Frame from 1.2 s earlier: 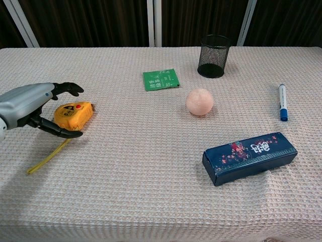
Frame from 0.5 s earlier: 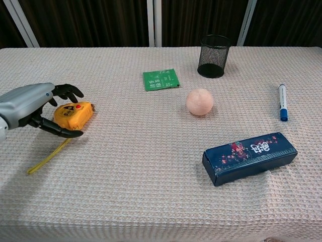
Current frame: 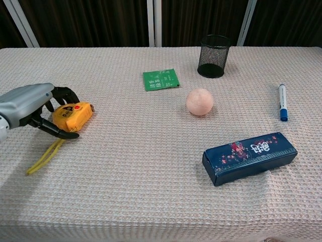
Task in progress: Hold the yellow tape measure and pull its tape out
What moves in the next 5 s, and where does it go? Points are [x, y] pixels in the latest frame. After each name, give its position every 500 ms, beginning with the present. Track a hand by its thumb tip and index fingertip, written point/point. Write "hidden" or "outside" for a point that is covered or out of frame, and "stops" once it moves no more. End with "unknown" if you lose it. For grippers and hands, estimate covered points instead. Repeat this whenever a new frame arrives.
yellow tape measure: [72, 116] [75, 99] [116, 78] [148, 65] [165, 56] [167, 56] [168, 57] [171, 56] [168, 54] [145, 63] [104, 78]
left robot hand: [79, 136]/[79, 103] [79, 119]/[82, 84] [119, 104]/[125, 57] [150, 94]/[157, 43] [166, 86]/[174, 33] [168, 86]/[177, 32] [170, 88]/[178, 33] [173, 89]/[181, 31] [169, 86]/[177, 28] [143, 93]/[153, 40] [103, 105]/[111, 56]
right robot hand: outside outside outside outside [202, 47]/[197, 18] [195, 43]/[193, 23] [192, 35]/[192, 23] [200, 20]/[194, 17] [207, 7]/[201, 4] outside outside

